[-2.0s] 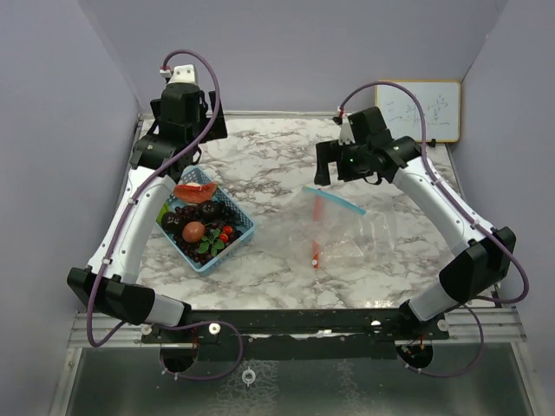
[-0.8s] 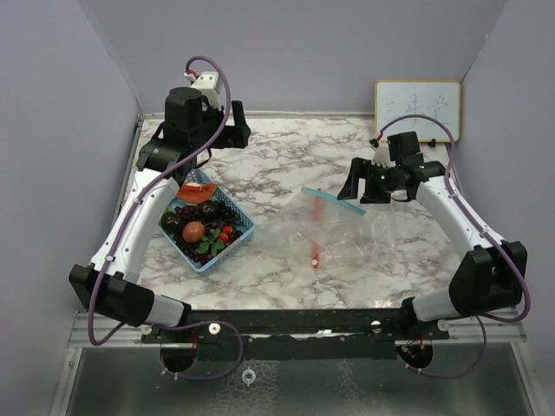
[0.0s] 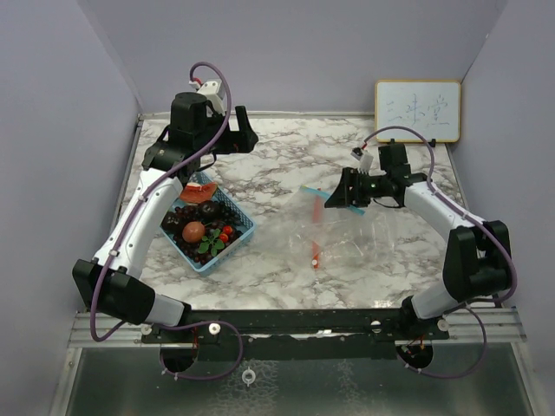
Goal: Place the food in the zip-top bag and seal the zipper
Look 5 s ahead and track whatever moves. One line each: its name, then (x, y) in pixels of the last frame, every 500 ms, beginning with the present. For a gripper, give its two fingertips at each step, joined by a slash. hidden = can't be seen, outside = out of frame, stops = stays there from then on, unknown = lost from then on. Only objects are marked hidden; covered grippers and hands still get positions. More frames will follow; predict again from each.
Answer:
clear bag with blue zipper: (309, 228) (310, 212) (323, 155) (293, 174) (276, 184) (276, 185) (277, 184) (275, 169) (279, 167) (274, 158) (255, 156)
robot's left gripper: (228, 138)/(258, 138) (237, 145)/(262, 143) (257, 138)/(276, 128) (264, 154)/(279, 140) (265, 159)/(280, 146) (269, 162)/(279, 154) (273, 159)/(273, 159) (271, 150)/(271, 150) (272, 144)/(272, 144) (244, 142)/(245, 142) (219, 144)/(219, 144)
robot's right gripper: (326, 204)/(337, 205) (330, 209)/(330, 209) (324, 141)/(325, 140) (300, 162)/(301, 161) (283, 173)/(284, 172) (278, 176)/(279, 175) (276, 171)/(285, 162) (275, 139)/(302, 125) (273, 155)/(297, 142) (312, 146)/(314, 145) (280, 146)/(297, 138)

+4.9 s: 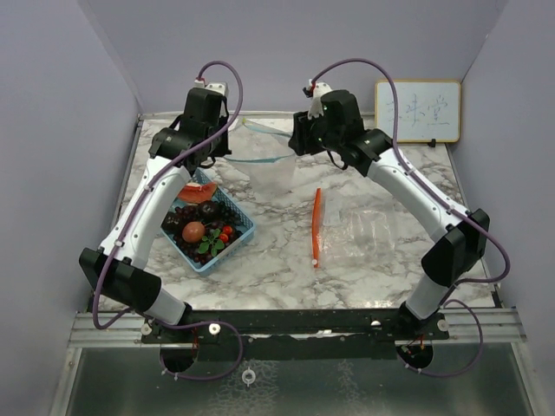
clear bag with blue zipper: (264, 158) (222, 147) (172, 158) (156, 163) (157, 162) (167, 159) (199, 172) (231, 173) (238, 171) (234, 154) (239, 151)
blue plastic basket: (202, 222) (202, 222) (202, 222) (202, 222) (215, 203) (272, 165) (292, 161) stops
dark purple round fruit: (172, 222) (172, 222) (172, 222) (172, 222) (187, 200) (249, 151) (269, 145) stops
reddish-brown round fruit: (193, 231) (193, 231) (193, 231) (193, 231) (206, 211) (259, 168) (278, 164) stops
dark purple round fruit: (209, 211) (209, 211) (209, 211) (209, 211) (222, 193) (280, 159) (300, 156) stops
small red fruits with green leaves: (216, 238) (216, 238) (216, 238) (216, 238) (227, 221) (271, 183) (287, 181) stops
watermelon slice: (195, 192) (195, 192) (195, 192) (195, 192) (207, 177) (272, 143) (294, 139) (295, 140) hidden hidden hidden
green star fruit: hidden (160, 212) (160, 212) (160, 212) (177, 190) (248, 141) (270, 136) (271, 137) hidden hidden hidden
bunch of dark grapes: (201, 232) (201, 232) (201, 232) (201, 232) (215, 213) (270, 172) (289, 168) stops
cream-colored oval food piece: (193, 185) (193, 185) (193, 185) (193, 185) (210, 171) (285, 140) (311, 138) (312, 140) hidden hidden hidden
robot's left gripper: (222, 145)/(222, 145) (201, 118)/(201, 118) (139, 117)/(139, 117) (120, 123)/(121, 123) (125, 124)/(126, 124) (134, 121)/(135, 120) (186, 142)/(186, 142) (223, 153)/(223, 153) (233, 157)/(233, 157) (233, 151)/(233, 151) (236, 126)/(237, 126)
robot's right gripper: (290, 143)/(301, 139) (285, 140)/(304, 129) (253, 207)/(269, 194) (232, 209)/(245, 199) (242, 198)/(243, 197) (307, 166)/(308, 166) (321, 174)/(330, 174) (294, 136)/(311, 134) (262, 153)/(278, 150) (261, 151)/(277, 148) (261, 148)/(275, 147)

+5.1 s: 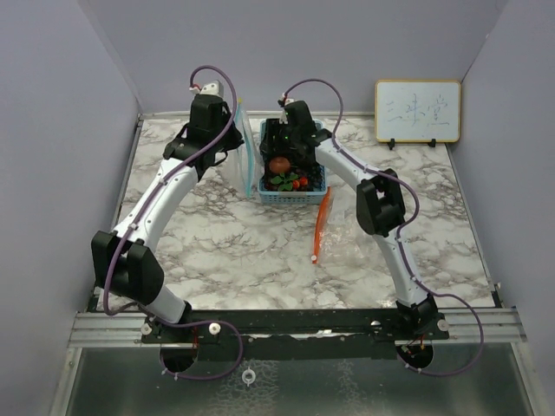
clear bag with blue zipper: (243, 153) (238, 177) (230, 170) (233, 169) (238, 169) (240, 170) (234, 173) (232, 185) stops
dark purple round fruit: (271, 146) (274, 137) (251, 160) (247, 160) (247, 155) (239, 165) (227, 188) (225, 206) (223, 210) stops
robot's left gripper: (239, 135)/(239, 135) (216, 171)/(217, 171) (224, 148)/(224, 148) (231, 148)/(231, 148) (233, 146)/(233, 146) (233, 156)/(234, 156) (213, 170)/(214, 170) (213, 169)/(213, 169) (216, 167)/(217, 167) (222, 168)/(222, 168) (223, 169)/(223, 169)
robot's right gripper: (262, 148)/(276, 147) (269, 139)/(284, 137) (245, 160)/(251, 156) (237, 168)/(242, 165) (242, 165)/(253, 164) (230, 166)/(249, 161) (241, 169)/(269, 164) (232, 169)/(251, 157) (260, 151)/(286, 145) (269, 170)/(293, 162) (276, 169)/(291, 164)

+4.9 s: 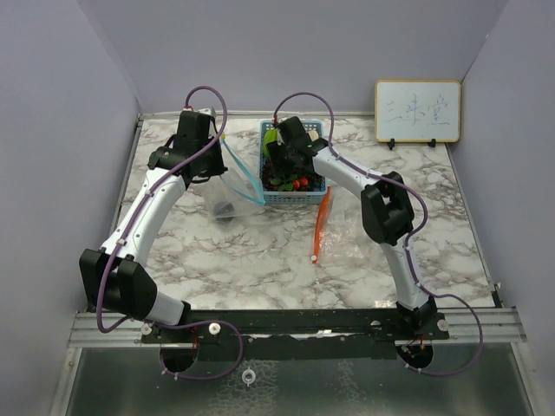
reddish-brown round fruit: (279, 166) (265, 144) (245, 175) (240, 196) stops
dark purple round fruit: hidden (301, 157) hidden hidden (301, 157) (302, 158) (302, 159) (301, 153) (252, 172) (244, 169) (241, 193)
robot's right gripper: (275, 171)/(290, 165) (257, 153)/(269, 146) (235, 191)/(242, 187) (236, 184)/(255, 178) (255, 156)/(281, 151) (291, 159)/(317, 156) (293, 164)/(317, 160) (295, 165)/(309, 163) (241, 172)/(248, 168) (238, 178)/(249, 175) (235, 172)/(258, 166)

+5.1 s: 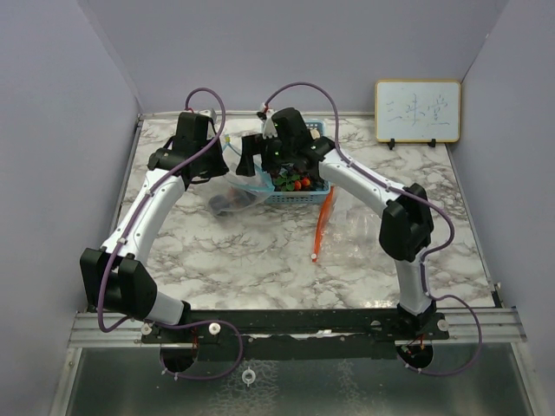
small red fruits with green leaves: (291, 182) (291, 182) (292, 182) (292, 181) (294, 169) (264, 157) (245, 182) (247, 192) stops
robot's right gripper: (238, 171)/(262, 165) (278, 163)/(307, 161) (288, 184)/(309, 180) (295, 185)/(302, 184) (294, 172)/(301, 171) (265, 159)/(271, 156) (244, 186)/(253, 181) (253, 166)/(277, 159) (295, 145)/(317, 145) (293, 138)/(312, 138) (293, 138)/(312, 139)

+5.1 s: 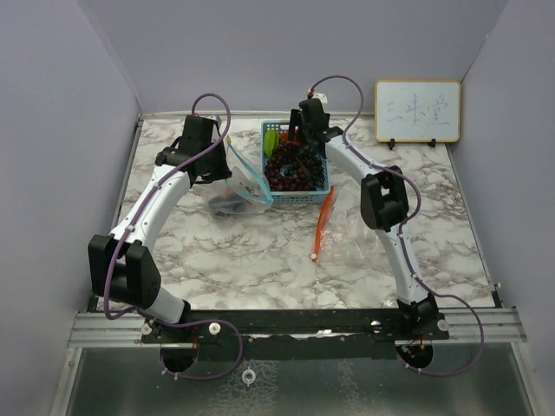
clear bag with blue zipper: (237, 185) (237, 185) (237, 185) (235, 182) (234, 180) (233, 178) (237, 173) (242, 169) (238, 172) stops
dark purple round fruit: (218, 206) (218, 206) (218, 206) (218, 206) (218, 203) (219, 200) (223, 196) (228, 193) (225, 200) stops
reddish-brown round fruit: (234, 201) (234, 201) (234, 201) (234, 200) (235, 196) (237, 192) (243, 184) (247, 179) (242, 186) stops
dark purple round fruit: (236, 205) (236, 205) (236, 205) (235, 204) (235, 202) (234, 200) (238, 195) (242, 192) (238, 199) stops
watermelon slice: (296, 140) (293, 131) (300, 125) (255, 154) (242, 167) (234, 177) (227, 175) (230, 174) (226, 180) stops
robot's left gripper: (230, 175)/(230, 175) (229, 175)/(230, 175) (230, 174)/(230, 174) (231, 168)/(232, 168) (232, 165)/(232, 165) (234, 159)/(234, 159) (231, 154)/(231, 154) (234, 149)/(234, 149) (231, 155)/(231, 155) stops
robot's right gripper: (292, 134)/(312, 137) (298, 135)/(299, 136) (310, 135)/(313, 136) (269, 149)/(271, 149) (258, 177)/(260, 176) (240, 184)/(254, 175) (267, 139)/(287, 134) (276, 139)/(298, 140) (266, 137)/(285, 140) (273, 138)/(277, 138) (286, 139)/(288, 139)

